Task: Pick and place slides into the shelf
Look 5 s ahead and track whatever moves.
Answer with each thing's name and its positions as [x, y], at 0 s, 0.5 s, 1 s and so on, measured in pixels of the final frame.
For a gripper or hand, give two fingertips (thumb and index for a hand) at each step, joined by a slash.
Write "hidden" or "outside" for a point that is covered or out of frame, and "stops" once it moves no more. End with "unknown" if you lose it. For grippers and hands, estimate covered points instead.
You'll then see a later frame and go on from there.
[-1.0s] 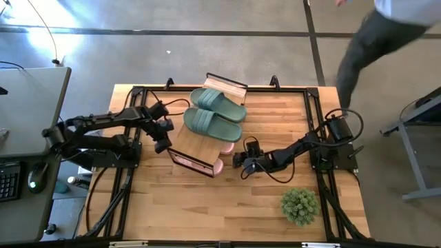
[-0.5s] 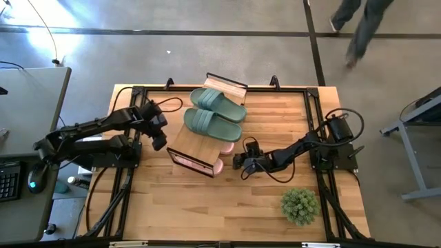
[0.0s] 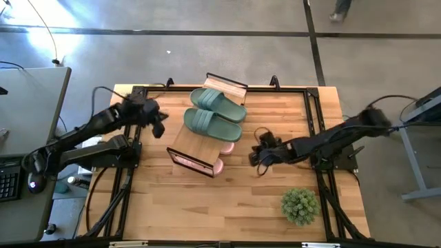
human hand on the right: outside outside outside outside outside outside outside [359, 39]/[349, 42] [373, 61]/[367, 60] [396, 119]/[388, 117] outside
robot's left gripper: [169, 118]/[169, 118] [167, 88]/[167, 88] [154, 74]/[154, 74] [152, 90]/[152, 90] [148, 97]/[148, 97] [140, 106]/[140, 106] [138, 95]/[138, 95] [144, 92]/[144, 92] [151, 97]/[151, 97] stops
robot's right gripper: [251, 148]/[251, 148] [265, 122]/[265, 122] [299, 98]/[299, 98] [305, 108]/[305, 108] [324, 106]/[324, 106] [311, 112]/[311, 112] [299, 119]/[299, 119] [293, 120]/[293, 120] [291, 121]/[291, 121] [287, 123]/[287, 123] [279, 129]/[279, 129]

